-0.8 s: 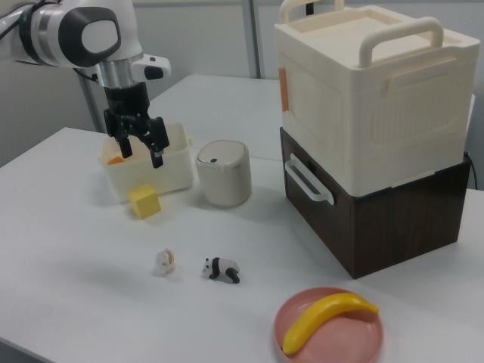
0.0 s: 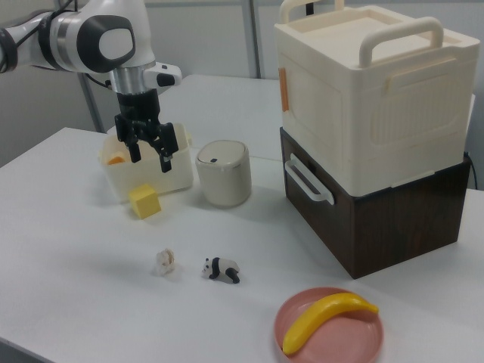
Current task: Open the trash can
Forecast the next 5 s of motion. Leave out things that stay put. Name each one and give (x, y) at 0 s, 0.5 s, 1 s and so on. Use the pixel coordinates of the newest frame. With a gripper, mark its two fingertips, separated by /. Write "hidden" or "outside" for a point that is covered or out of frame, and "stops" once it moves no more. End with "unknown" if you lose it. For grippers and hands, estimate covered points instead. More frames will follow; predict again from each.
gripper: (167, 171)/(139, 162) (162, 174)/(134, 166) (173, 192)/(142, 187) (177, 205)/(146, 200) (181, 217)/(150, 213) (192, 193)/(172, 189) (199, 155)/(199, 155) (201, 148)/(201, 148) (215, 154)/(215, 153) (214, 155)/(214, 154) (198, 158)/(190, 157)

